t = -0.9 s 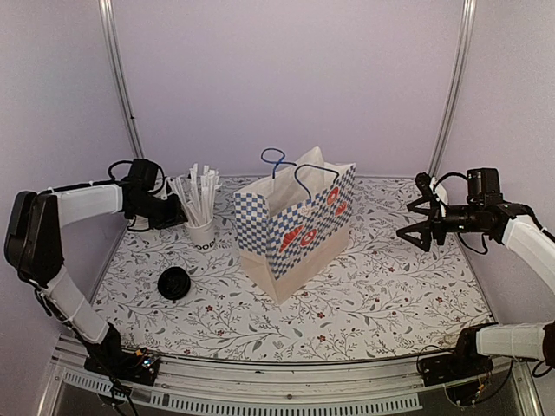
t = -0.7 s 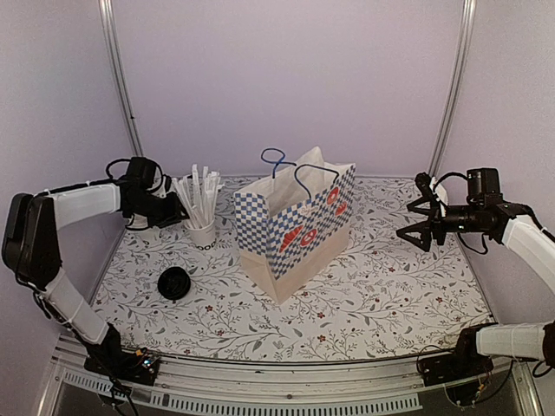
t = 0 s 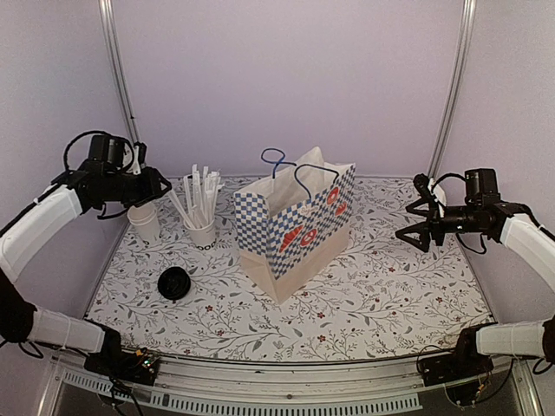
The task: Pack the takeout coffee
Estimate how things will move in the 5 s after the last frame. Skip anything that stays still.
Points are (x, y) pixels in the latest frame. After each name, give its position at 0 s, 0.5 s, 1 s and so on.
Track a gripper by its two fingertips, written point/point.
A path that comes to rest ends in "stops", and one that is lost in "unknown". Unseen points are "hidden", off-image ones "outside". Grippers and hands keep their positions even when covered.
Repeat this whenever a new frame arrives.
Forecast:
white paper-wrapped straw: (191, 211) (191, 211) (191, 211) (191, 211) (191, 211) (191, 211) (182, 193) (182, 155) (213, 130) (268, 155) (281, 186)
robot's left gripper: (160, 192)/(171, 187) (164, 181)/(176, 178) (175, 163)/(188, 163) (180, 176)/(190, 176) (183, 176)/(190, 176) (187, 177)/(187, 177) (176, 154)/(176, 154) (161, 111)/(161, 111) (185, 75)/(185, 75) (266, 113)/(266, 113) (275, 138)/(284, 143)

